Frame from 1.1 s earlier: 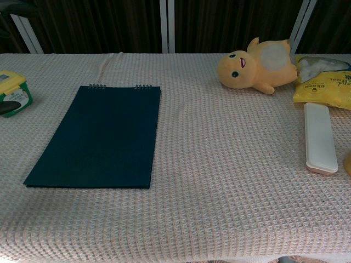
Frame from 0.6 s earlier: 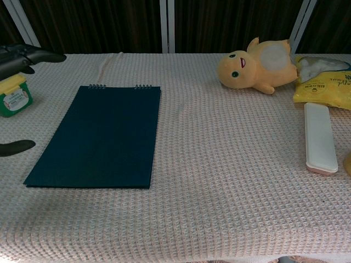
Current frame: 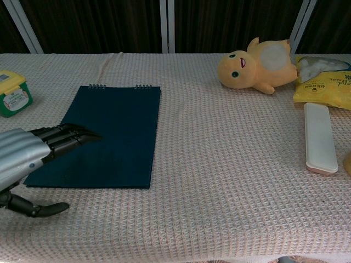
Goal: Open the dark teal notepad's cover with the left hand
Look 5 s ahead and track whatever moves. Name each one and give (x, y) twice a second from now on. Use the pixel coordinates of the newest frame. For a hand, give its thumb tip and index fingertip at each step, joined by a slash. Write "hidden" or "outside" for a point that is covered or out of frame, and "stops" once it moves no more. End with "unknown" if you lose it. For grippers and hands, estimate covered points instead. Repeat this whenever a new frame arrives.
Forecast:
dark teal spiral notepad: (104, 136) (104, 136) (104, 136) (104, 136) (104, 134) (104, 132) (107, 127) (107, 127) (98, 141) (71, 182) (68, 176)
left robot hand: (69, 205)/(101, 138) (71, 190)/(96, 147) (67, 188)/(90, 153) (65, 187)/(87, 158) (63, 184)/(84, 161) (65, 177)/(79, 160) (67, 164)/(73, 154) (66, 155)/(67, 151) (44, 160)/(43, 156) outside outside

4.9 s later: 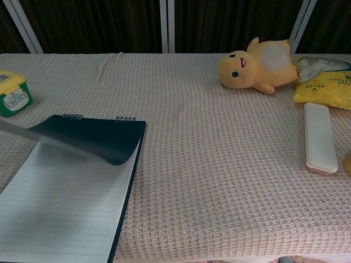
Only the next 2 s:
dark teal spiral notepad: (67, 187) (72, 137) (78, 135) (82, 153) (82, 153)

